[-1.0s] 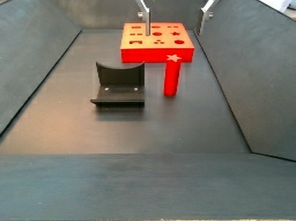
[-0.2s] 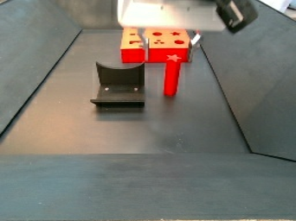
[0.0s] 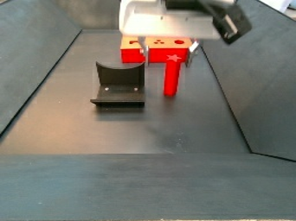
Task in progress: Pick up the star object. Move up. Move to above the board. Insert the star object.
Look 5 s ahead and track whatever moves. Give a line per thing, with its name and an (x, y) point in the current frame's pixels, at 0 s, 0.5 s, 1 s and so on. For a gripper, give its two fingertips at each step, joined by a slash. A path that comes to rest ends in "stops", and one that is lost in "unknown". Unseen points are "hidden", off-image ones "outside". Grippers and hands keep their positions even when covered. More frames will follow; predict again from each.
red star peg: (172, 76) (166, 76) (165, 74) (165, 70) (166, 60) (162, 31) (158, 6) (155, 0) hidden hidden hidden
gripper: (149, 65)/(184, 66) (159, 73)/(174, 74) (158, 75)/(173, 75) (157, 76)/(173, 77) (158, 58)/(174, 58) (153, 28)/(171, 27) outside outside outside outside outside

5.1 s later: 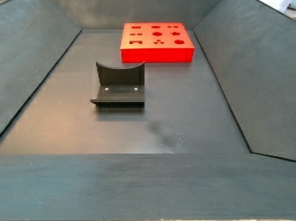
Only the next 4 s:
red star peg: hidden hidden (166, 1) (172, 5) (182, 14) (181, 19) (179, 19) (180, 22) (181, 24)
gripper: outside outside outside outside (176, 10)/(186, 9) (177, 16)/(186, 15) (175, 16)/(184, 15) (174, 20)/(183, 18) (176, 22)/(185, 21)

